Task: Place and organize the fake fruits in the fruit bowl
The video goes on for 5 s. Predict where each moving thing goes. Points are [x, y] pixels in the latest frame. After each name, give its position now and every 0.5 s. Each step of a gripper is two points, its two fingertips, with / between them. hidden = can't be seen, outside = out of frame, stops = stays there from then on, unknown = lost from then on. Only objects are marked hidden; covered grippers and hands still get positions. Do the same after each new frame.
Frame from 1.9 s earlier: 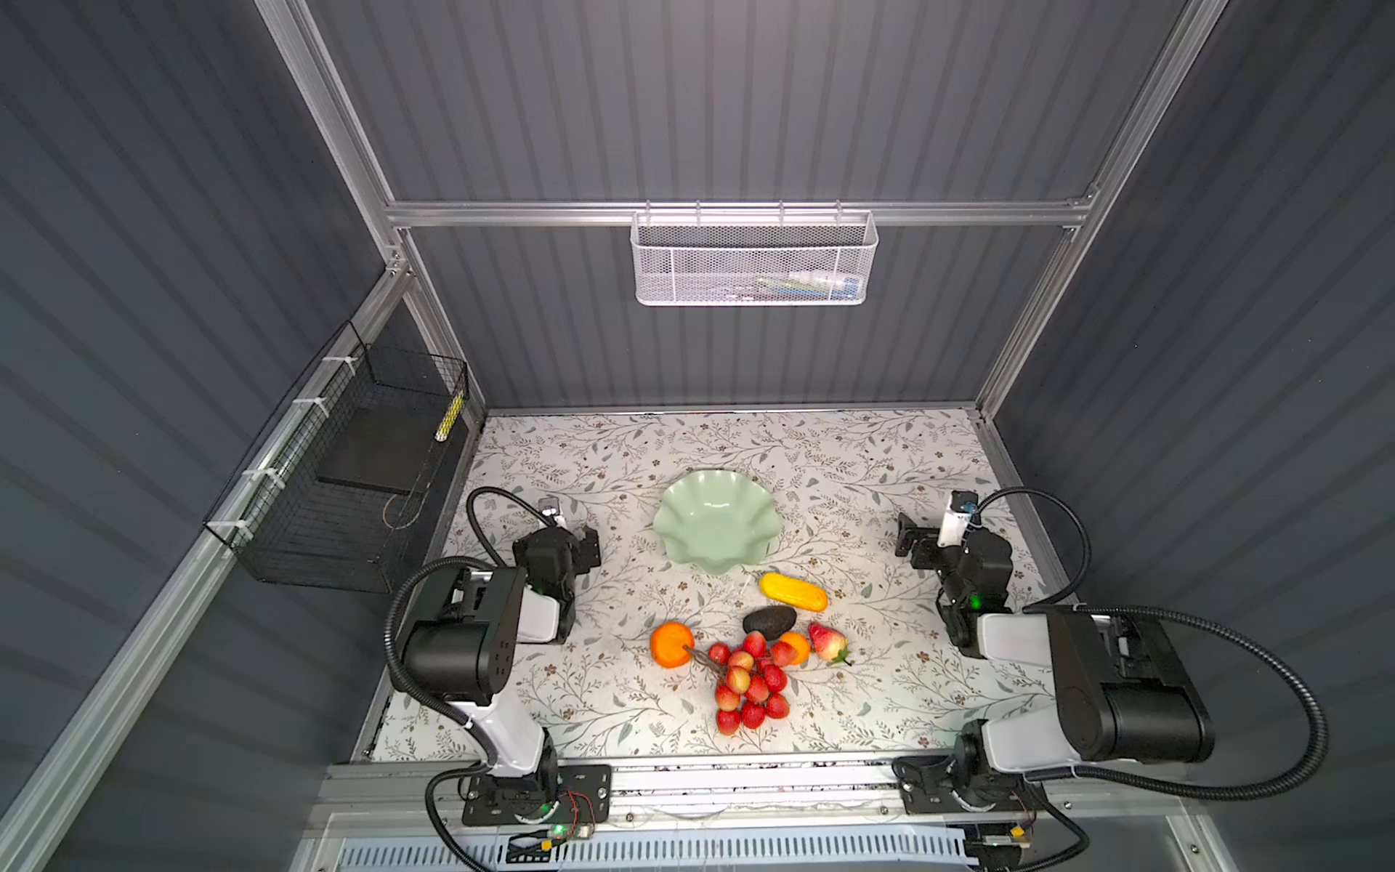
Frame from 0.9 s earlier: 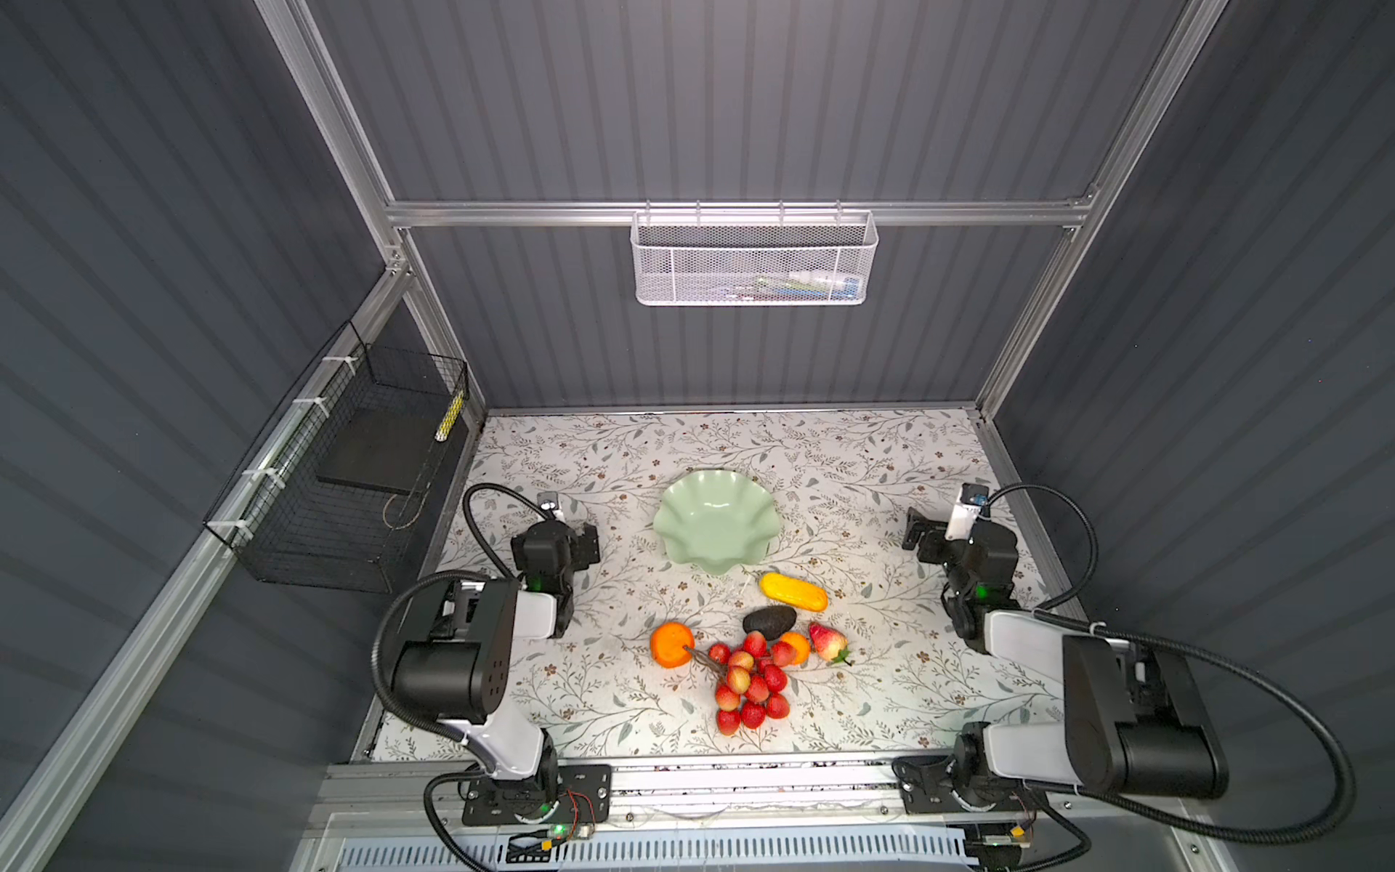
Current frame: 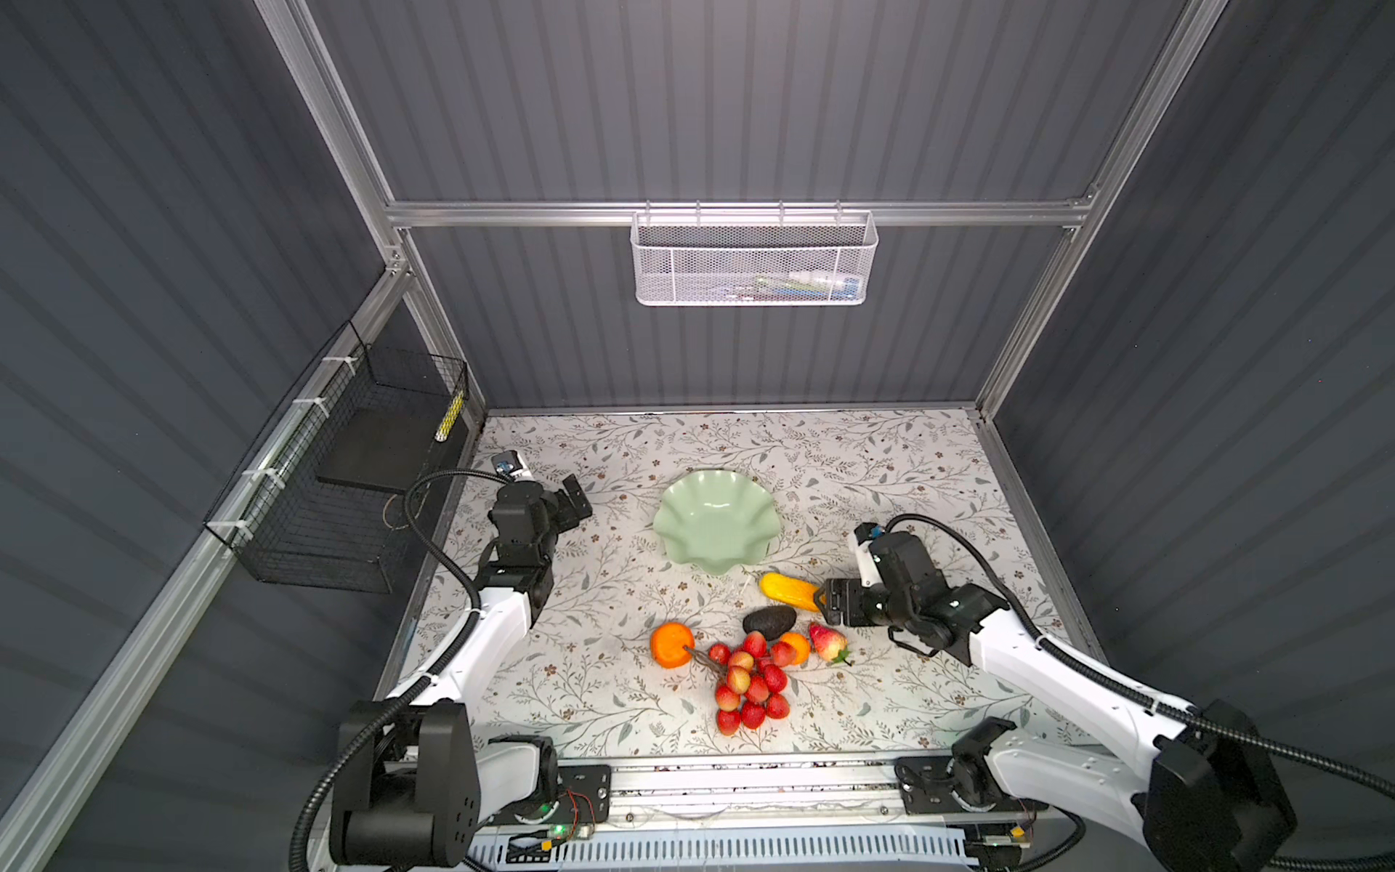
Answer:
red-yellow peach with green leaf: [828, 643] [828, 643] [844, 584] [752, 514] [721, 521] stops
large orange: [671, 643] [671, 643] [671, 643] [671, 643] [671, 643] [671, 643] [671, 643] [670, 644] [659, 615] [675, 523] [695, 520]
robot's left gripper: [521, 499]/[573, 478] [522, 499]/[574, 478] [523, 503]/[574, 481] [529, 514]/[580, 491] [561, 538]/[604, 518] [593, 577]/[636, 562] [636, 608]/[681, 600] [659, 636]/[699, 634] [644, 597]/[678, 598] [664, 508]/[695, 511] [684, 506]/[714, 510]
robot's right gripper: [816, 597]/[858, 597] [817, 646]/[846, 645] [832, 597]/[858, 596] [743, 527]/[766, 522] [709, 526]/[731, 519] [701, 522]/[740, 510] [760, 456]/[808, 458] [777, 468]/[824, 472] [782, 467]/[828, 472] [800, 500]/[848, 501] [799, 557]/[844, 551]

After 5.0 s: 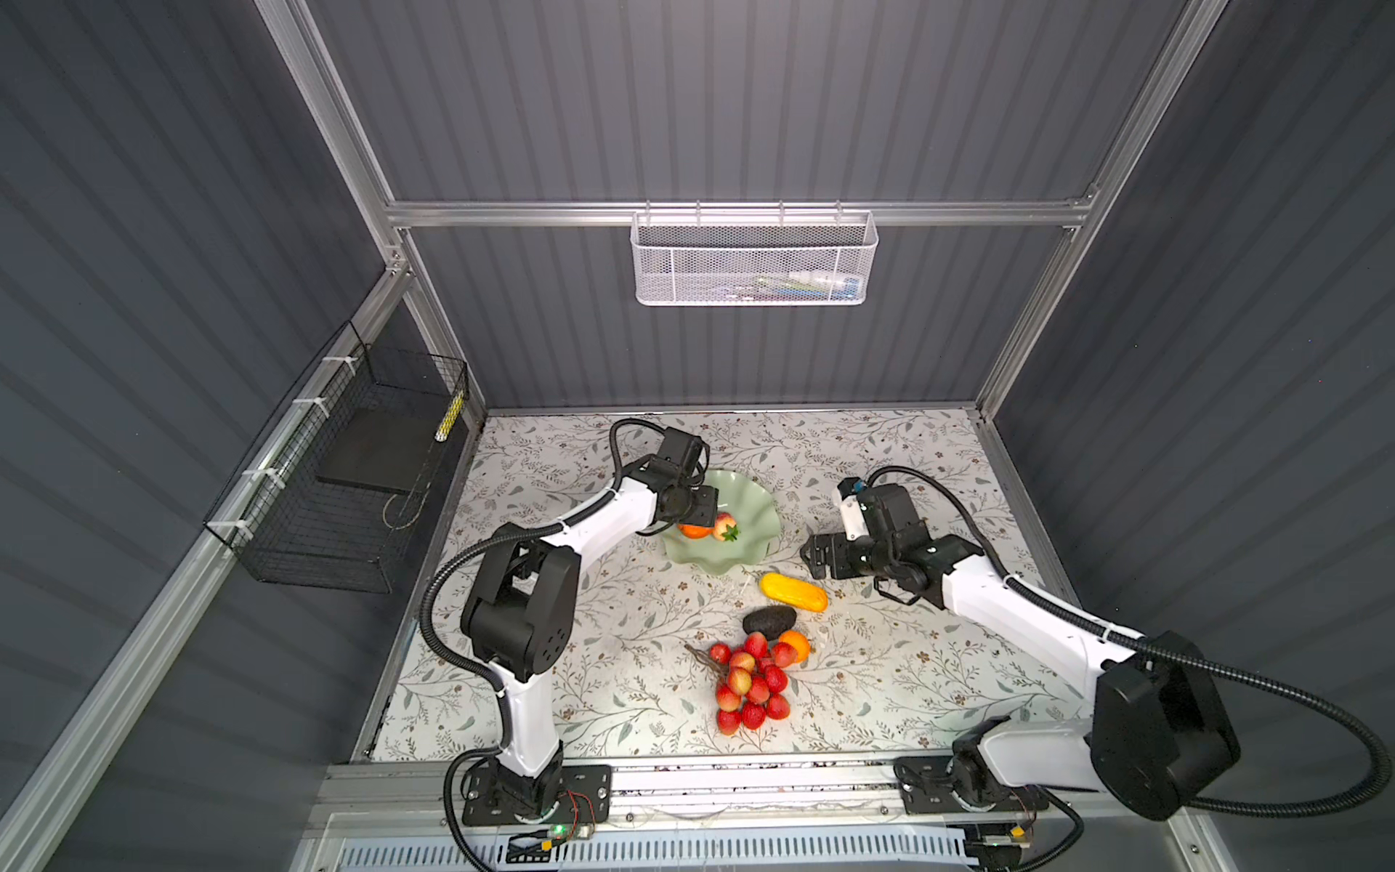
long yellow fruit: [793, 591] [793, 591] [804, 589] [805, 570] [751, 500] [741, 506] [728, 508] stops
dark avocado: [769, 621] [769, 621] [769, 621] [769, 621] [769, 621] [769, 621] [769, 621] [769, 621] [776, 614] [796, 577] [754, 525]
robot's left gripper: [684, 506]/[713, 510] [678, 500]/[723, 503] [632, 454]/[688, 454] [601, 490]/[657, 480] [600, 508]/[655, 498] stops
robot's right gripper: [801, 554]/[847, 549] [772, 595]/[814, 578] [778, 596]/[809, 584] [805, 578]/[825, 572] [738, 496]/[756, 490] [727, 503]/[760, 495] [769, 557]/[805, 539] [755, 628]/[788, 601] [759, 622]/[781, 605] [789, 573]/[813, 562] [737, 515]/[759, 504]

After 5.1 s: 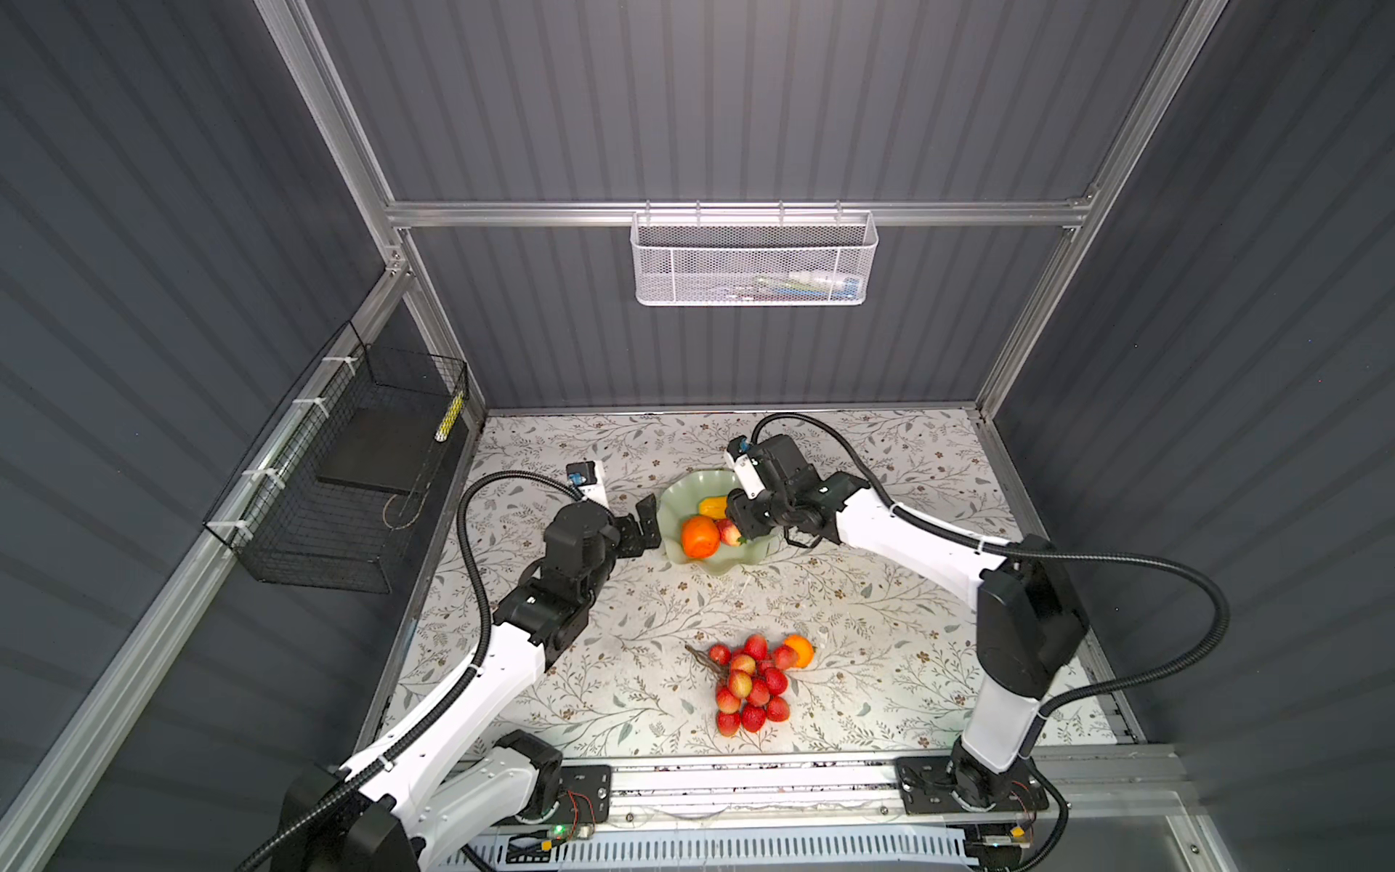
small orange fruit: [798, 650] [798, 650] [798, 650] [798, 650] [802, 646] [815, 615] [778, 521] [756, 521] stops
robot's left gripper: [596, 504]/[653, 499] [596, 509]/[652, 503] [600, 510]/[656, 504] [605, 513]/[661, 507] [605, 513]/[660, 507] [605, 513]/[660, 507] [606, 513]/[661, 506] [608, 531]/[661, 524] [652, 577]/[694, 573] [676, 623]/[712, 617] [683, 647]/[715, 642]
robot's right gripper: [727, 515]/[748, 504] [708, 521]/[738, 507] [776, 563]/[816, 553] [792, 639]/[830, 644] [779, 644]/[809, 650] [803, 609]/[825, 613] [764, 514]/[786, 513] [739, 507]/[771, 504] [774, 465]/[825, 464] [811, 484]/[862, 490] [809, 485]/[859, 493]

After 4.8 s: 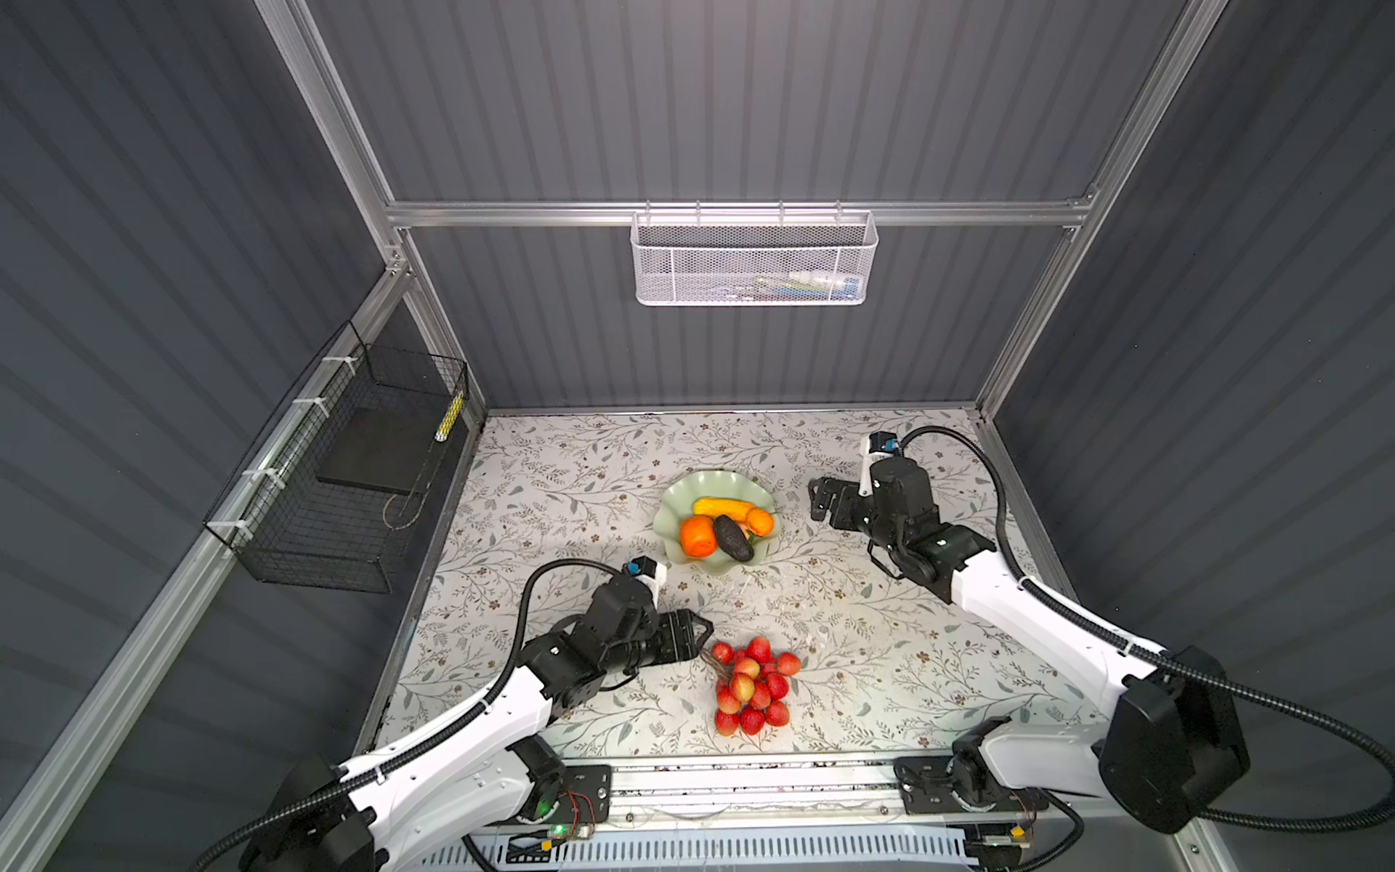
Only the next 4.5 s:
bunch of red lychees: [752, 685] [753, 685] [754, 677] [763, 633] [767, 518] [743, 512] stops
robot's left gripper: [678, 634]/[711, 628] [696, 655]/[721, 652] [718, 638]/[721, 637] [740, 591]/[743, 591] [732, 475]/[734, 475] [708, 474]/[711, 473] [692, 493]/[695, 492] [667, 499]/[699, 482] [564, 483]/[623, 477] [515, 556]/[569, 544]
robot's right gripper: [810, 485]/[861, 492] [809, 493]/[859, 501] [811, 494]/[860, 502] [820, 492]/[870, 500] [842, 486]/[891, 498] [855, 486]/[904, 499] [851, 491]/[900, 503] [854, 491]/[903, 504] [899, 504]/[956, 515] [914, 527]/[969, 537]

